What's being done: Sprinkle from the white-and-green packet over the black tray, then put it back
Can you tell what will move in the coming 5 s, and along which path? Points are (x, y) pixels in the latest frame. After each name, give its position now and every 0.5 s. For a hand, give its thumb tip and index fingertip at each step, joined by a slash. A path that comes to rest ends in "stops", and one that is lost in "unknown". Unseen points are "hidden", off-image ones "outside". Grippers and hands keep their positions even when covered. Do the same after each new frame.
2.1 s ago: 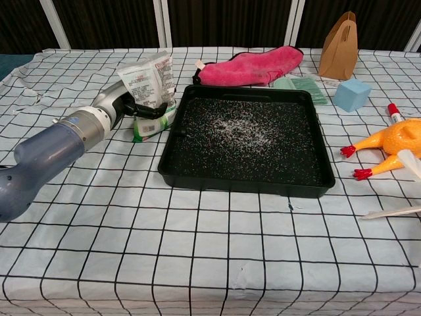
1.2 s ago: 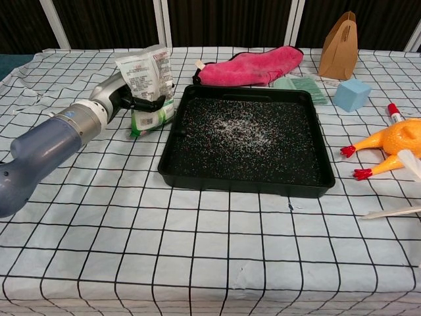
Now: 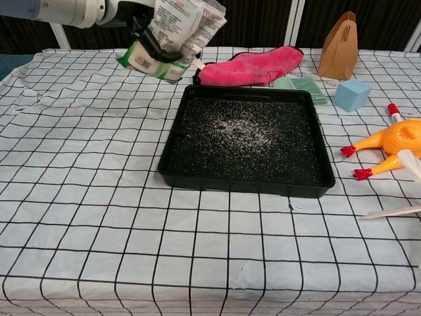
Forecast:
white-and-green packet: (176, 38) (189, 50) (196, 47) (192, 43) (187, 44) (186, 50) (181, 56) (178, 60) (180, 63) (176, 66) (178, 70)
five-fingered robot hand: (182, 56)/(195, 39) (195, 72)/(209, 54) (198, 68)/(212, 53) (193, 65)/(208, 50) (186, 66)/(202, 52) (185, 72)/(201, 58) (181, 77)/(196, 63) (178, 81)/(193, 68) (179, 84)/(195, 70) (175, 87)/(191, 73) (177, 90)/(193, 76)

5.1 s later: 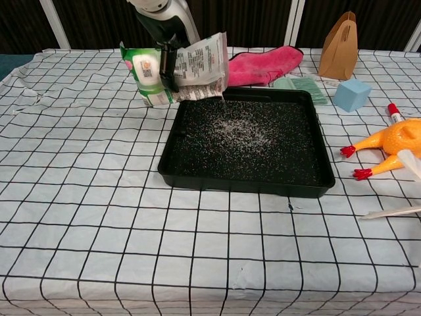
white-and-green packet: (178, 70) (182, 67) (194, 43) (165, 28) (146, 35) (142, 54) (147, 76) (150, 87) (153, 90) (152, 94) (151, 93)
five-fingered robot hand: (178, 91)/(193, 77) (183, 87)/(197, 73) (200, 63)/(211, 47) (176, 41)/(184, 23) (160, 47)/(167, 29) (157, 65)/(162, 47) (162, 87)/(167, 69) (165, 96)/(169, 78) (168, 101)/(172, 78) (168, 108)/(170, 72) (160, 108)/(163, 64)

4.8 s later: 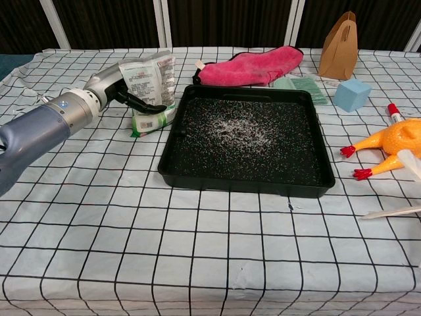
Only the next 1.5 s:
five-fingered robot hand: (166, 107)/(166, 66) (153, 110)/(157, 61) (145, 105)/(160, 52) (99, 88)/(122, 25)

